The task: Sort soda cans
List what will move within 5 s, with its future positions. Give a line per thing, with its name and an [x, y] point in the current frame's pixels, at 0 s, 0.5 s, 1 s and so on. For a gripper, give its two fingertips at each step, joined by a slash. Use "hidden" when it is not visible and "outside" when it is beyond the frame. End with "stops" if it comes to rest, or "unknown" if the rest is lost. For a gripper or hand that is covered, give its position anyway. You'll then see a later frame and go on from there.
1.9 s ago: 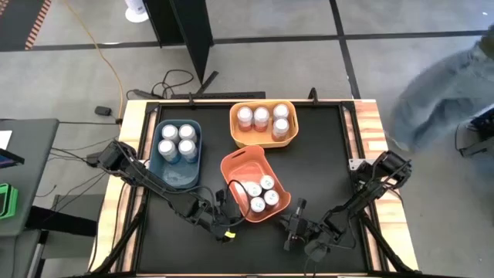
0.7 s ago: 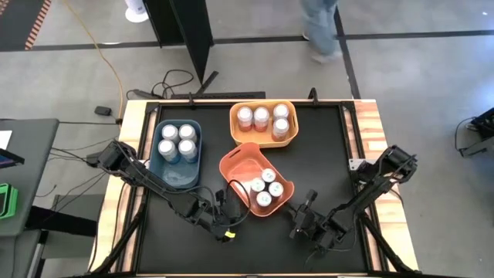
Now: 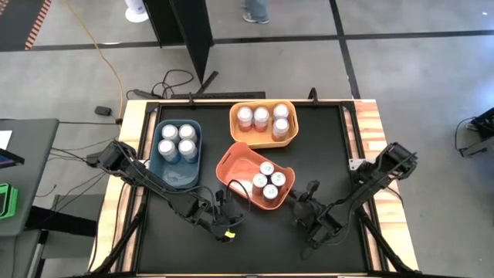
red-orange plastic bin: [255, 177] [255, 177] [255, 177] [255, 177] [256, 175] [257, 170] [258, 166] stops
left gripper: [228, 188]/[231, 189] [229, 187]/[233, 188] [231, 186]/[234, 188] [231, 186]/[234, 187] [232, 185]/[235, 187] [229, 184]/[232, 186] [224, 185]/[228, 186] [214, 188]/[217, 190] [214, 187]/[217, 188] [212, 187]/[215, 189] [205, 184]/[209, 186]
right gripper: [288, 193]/[290, 191] [281, 208]/[283, 205] [274, 218]/[276, 216] [266, 218]/[268, 216] [269, 212]/[271, 210] [276, 202]/[278, 200] [278, 195]/[281, 193] [278, 201]/[281, 199] [275, 199]/[277, 197] [277, 190]/[280, 188] [279, 199]/[282, 198]

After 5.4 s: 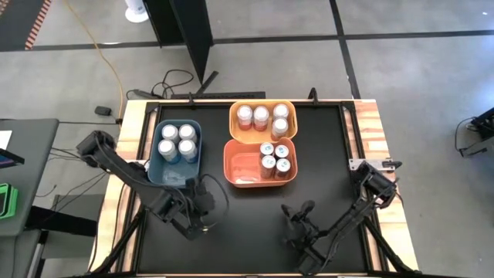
blue plastic bin: [175, 154] [175, 154] [175, 154] [175, 154] [175, 154] [176, 157] [178, 162] [186, 173] [197, 185] [203, 189] [203, 189]
left gripper: [201, 182]/[205, 184] [185, 179]/[192, 182] [178, 178]/[185, 185] [181, 178]/[181, 193] [181, 184]/[181, 189] [181, 187]/[181, 191] [185, 192]/[185, 196] [196, 202]/[196, 206] [209, 212]/[210, 216] [216, 215]/[217, 219] [215, 214]/[218, 221]

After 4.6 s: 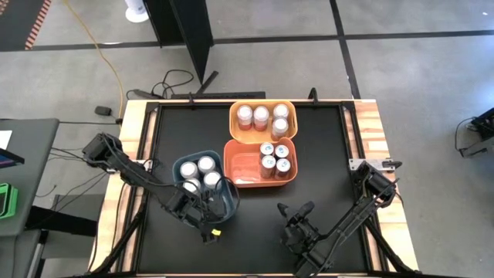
blue plastic bin: [203, 189] [203, 189] [203, 189] [203, 189] [203, 189] [206, 193] [214, 202] [229, 215] [246, 225] [253, 229] [253, 229]
left gripper: [216, 215]/[217, 219] [215, 213]/[218, 222] [211, 201]/[214, 208] [205, 173]/[206, 178] [199, 156]/[199, 159] [196, 157]/[196, 160] [196, 167]/[196, 170] [204, 185]/[203, 188] [215, 201]/[214, 204] [220, 207]/[219, 210] [221, 206]/[219, 209]
right gripper: [277, 205]/[279, 203] [277, 205]/[279, 203] [277, 205]/[279, 204] [278, 206]/[280, 204] [278, 206]/[280, 205] [278, 206]/[280, 205] [279, 207]/[281, 205] [279, 207]/[281, 205] [288, 219]/[290, 217] [294, 231]/[296, 229] [294, 239]/[296, 237]

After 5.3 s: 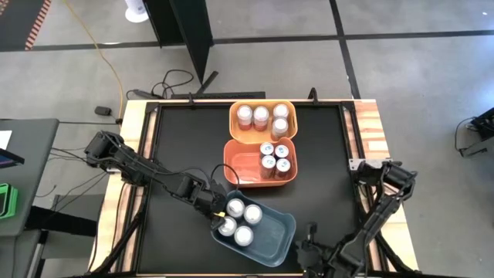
blue plastic bin: [253, 229] [254, 220] [259, 215] [260, 212] [262, 208] stops
left gripper: [221, 206]/[219, 209] [222, 208]/[220, 211] [224, 206]/[222, 209] [224, 206]/[223, 209] [225, 205]/[223, 208] [219, 209]/[218, 212] [223, 210]/[223, 213] [241, 192]/[241, 194] [207, 175]/[207, 177] [197, 170]/[197, 172] [195, 170]/[195, 171]
right gripper: [294, 244]/[296, 242] [293, 228]/[295, 225] [296, 219]/[298, 216] [298, 219]/[299, 216] [299, 219]/[301, 216] [309, 237]/[311, 234] [305, 258]/[307, 256] [276, 222]/[276, 220] [304, 191]/[304, 189] [313, 180]/[313, 179] [312, 176]/[312, 175]

